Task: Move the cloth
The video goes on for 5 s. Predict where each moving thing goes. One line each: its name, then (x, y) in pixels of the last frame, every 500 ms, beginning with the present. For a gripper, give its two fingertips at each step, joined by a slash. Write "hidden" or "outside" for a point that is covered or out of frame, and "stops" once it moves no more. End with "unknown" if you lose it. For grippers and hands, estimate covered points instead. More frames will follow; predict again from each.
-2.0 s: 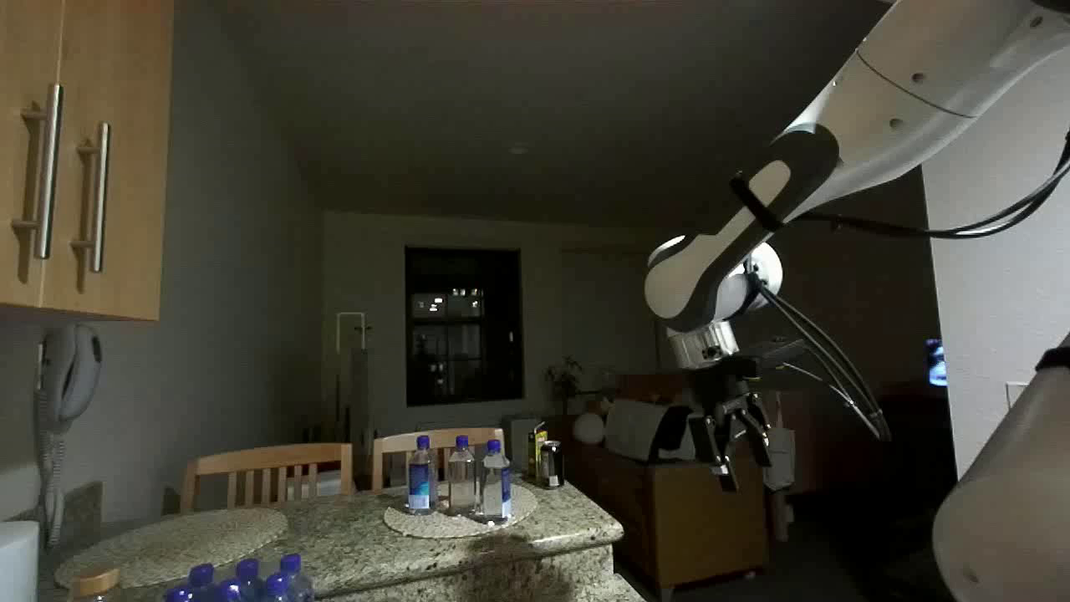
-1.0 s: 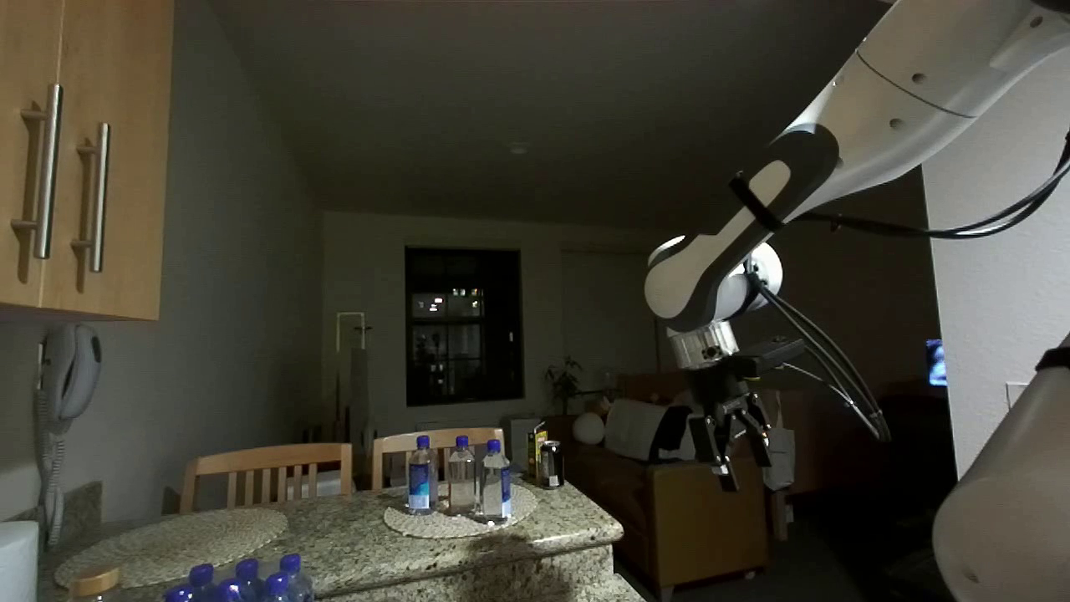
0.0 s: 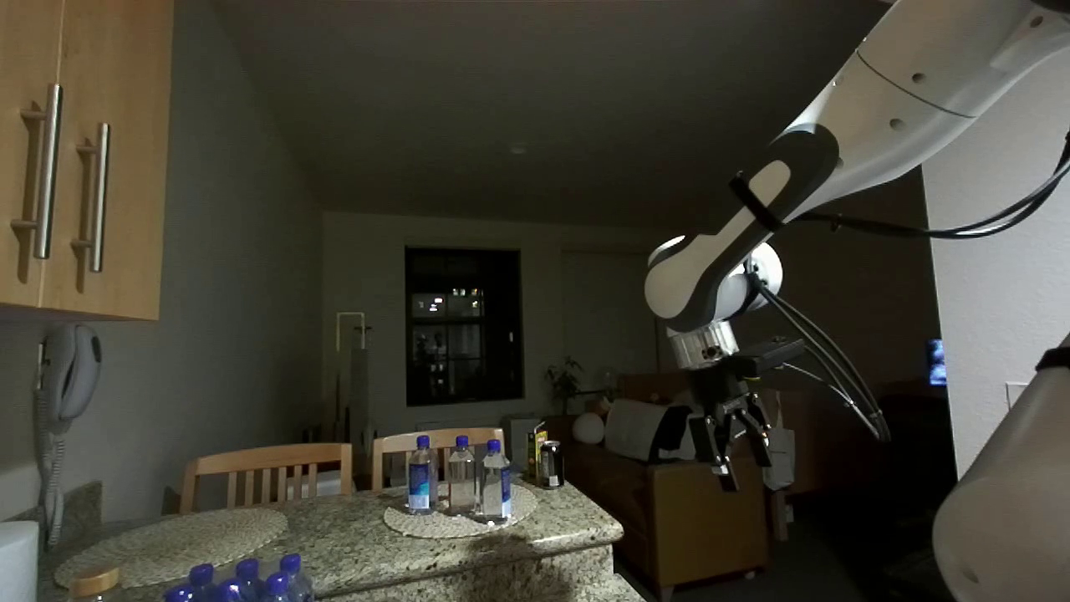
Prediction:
gripper: (766, 466)/(734, 490) (765, 466)/(733, 489) (717, 477)/(693, 503) (649, 490)/(621, 514) (571, 536)/(526, 564) (539, 561)/(485, 595) (520, 560)/(462, 591) (461, 570)/outside (388, 595)/outside outside outside

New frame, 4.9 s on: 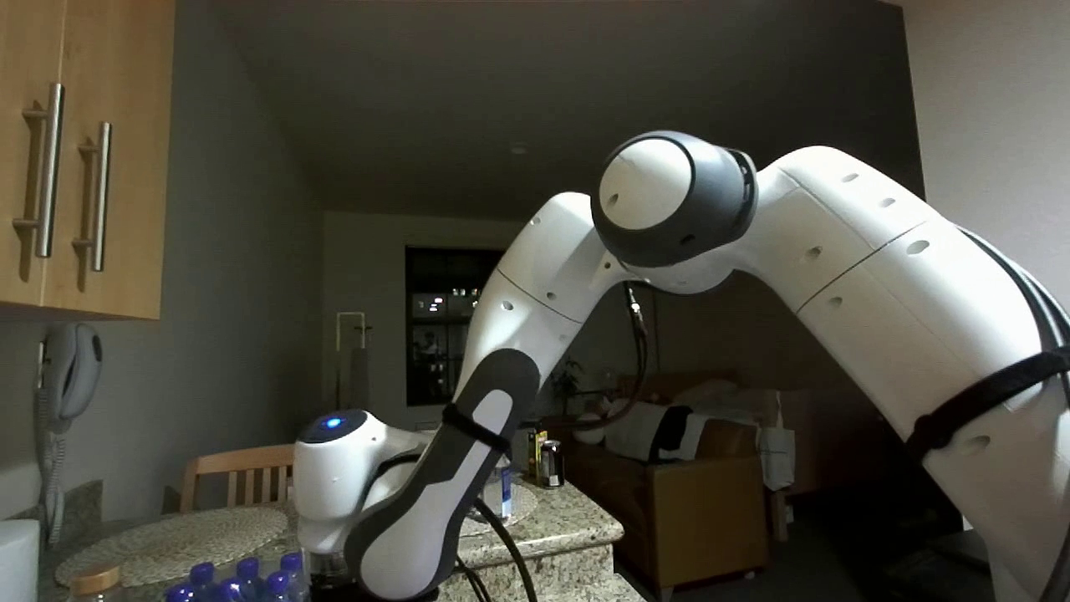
dark gray cloth: hidden hidden hidden hidden hidden hidden (364, 580) (408, 571) (416, 572) (426, 566) (470, 556)
gripper: outside outside outside outside outside outside (379, 547)/(372, 548) (434, 520)/(428, 521) (419, 540)/(413, 541) (425, 536)/(419, 537) (489, 505)/(484, 505)

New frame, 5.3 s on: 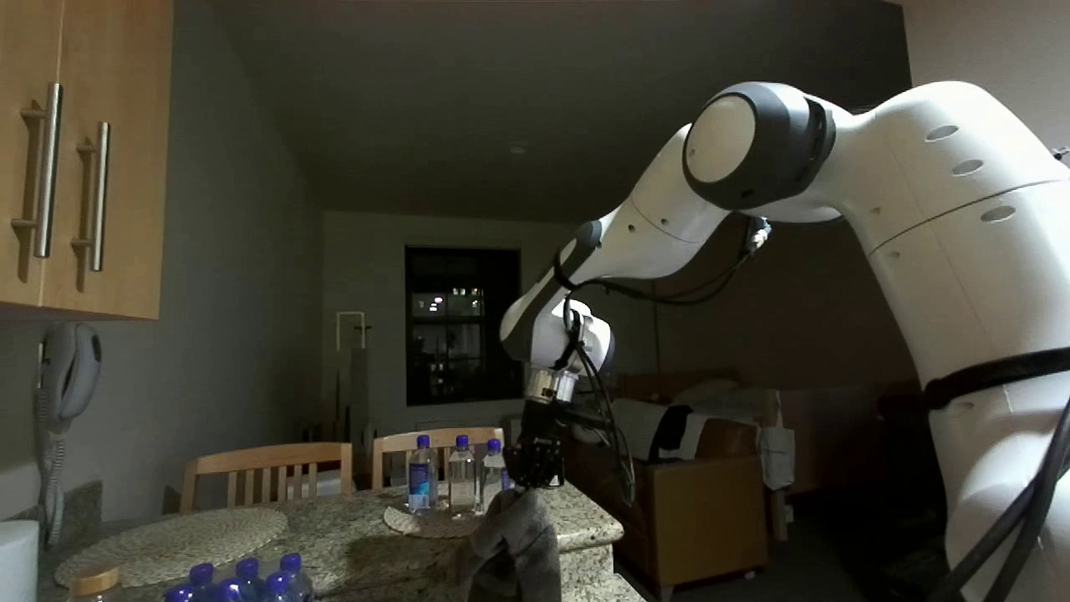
dark gray cloth: (513, 555) (551, 566) (570, 569) (587, 570) (592, 572) (523, 574) (460, 562) (510, 571) (546, 584) (559, 590) (572, 589)
gripper: (524, 509)/(519, 508) (564, 529)/(560, 530) (585, 532)/(580, 532) (615, 528)/(611, 529) (603, 545)/(600, 546) (524, 546)/(519, 545) (473, 523)/(468, 522) (524, 536)/(519, 535) (560, 573)/(555, 574) (571, 579)/(566, 580) (582, 580)/(577, 581)

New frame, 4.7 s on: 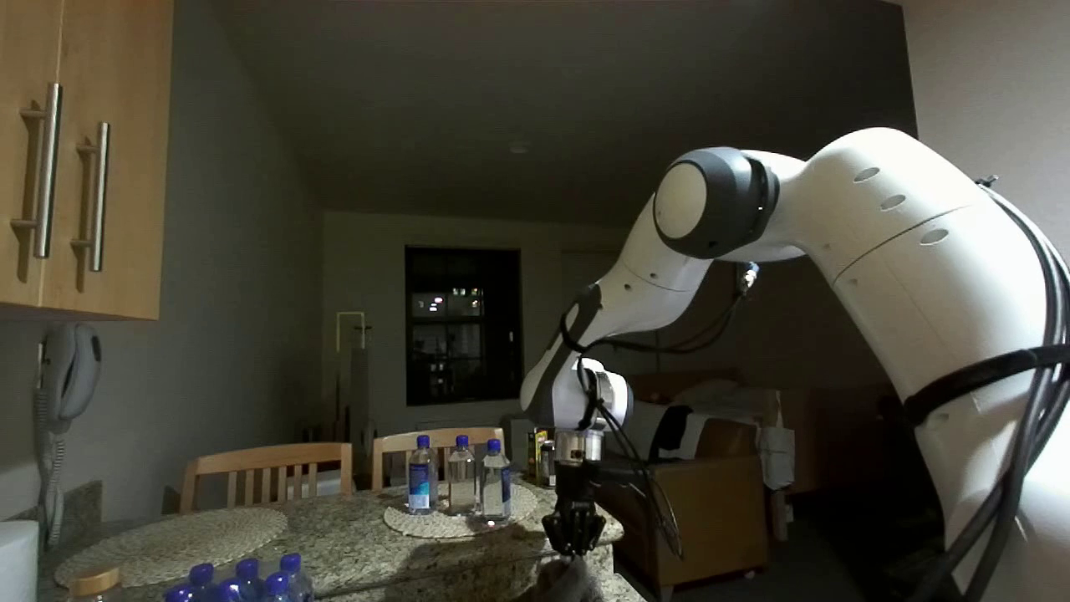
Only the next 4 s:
gripper: (576, 580)/(571, 581) (590, 578)/(584, 579) (618, 567)/(594, 574) (610, 552)/(573, 563) (586, 526)/(549, 536) (574, 478)/(541, 485) (566, 445)/(535, 456) (576, 441)/(542, 458) (595, 446)/(551, 463)

